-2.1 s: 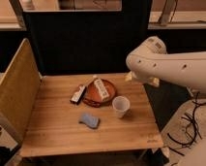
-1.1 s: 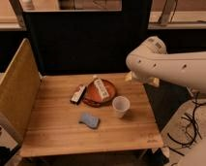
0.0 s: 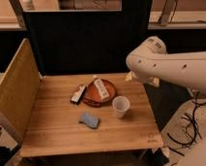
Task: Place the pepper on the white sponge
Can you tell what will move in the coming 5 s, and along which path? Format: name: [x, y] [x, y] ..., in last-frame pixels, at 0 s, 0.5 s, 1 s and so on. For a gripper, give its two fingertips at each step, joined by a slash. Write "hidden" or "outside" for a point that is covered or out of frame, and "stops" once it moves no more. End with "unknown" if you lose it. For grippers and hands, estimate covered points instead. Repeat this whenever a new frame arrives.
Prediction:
robot's right gripper: [130, 82]/[156, 84] [123, 80]/[148, 79] [106, 86]/[126, 76] [100, 92]/[116, 77] [95, 91]/[110, 74] [82, 100]/[94, 81] [77, 101]/[87, 85] [75, 104]/[85, 87] [76, 104]/[85, 87] [69, 113]/[78, 95] [66, 119]/[75, 103]

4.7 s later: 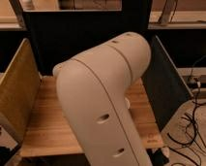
robot's right gripper: [67, 117]/[76, 100] [68, 119]/[76, 103] [74, 113]/[82, 99] [78, 112]/[87, 99] [81, 112]/[90, 100] [83, 110]/[88, 103] [83, 105]/[83, 105] [84, 102]/[84, 101] [88, 103]/[88, 102] [87, 109]/[87, 108] [87, 111]/[87, 110]

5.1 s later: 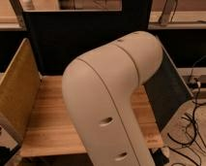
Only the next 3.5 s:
dark red pepper: hidden hidden hidden hidden hidden hidden [88, 122] [86, 127]
robot's right gripper: [87, 111]/[87, 110] [86, 111]/[86, 110] [88, 115]/[89, 114] [85, 121]/[86, 120] [84, 122]/[88, 117] [81, 127]/[91, 113] [80, 126]/[91, 112] [81, 120]/[92, 105]

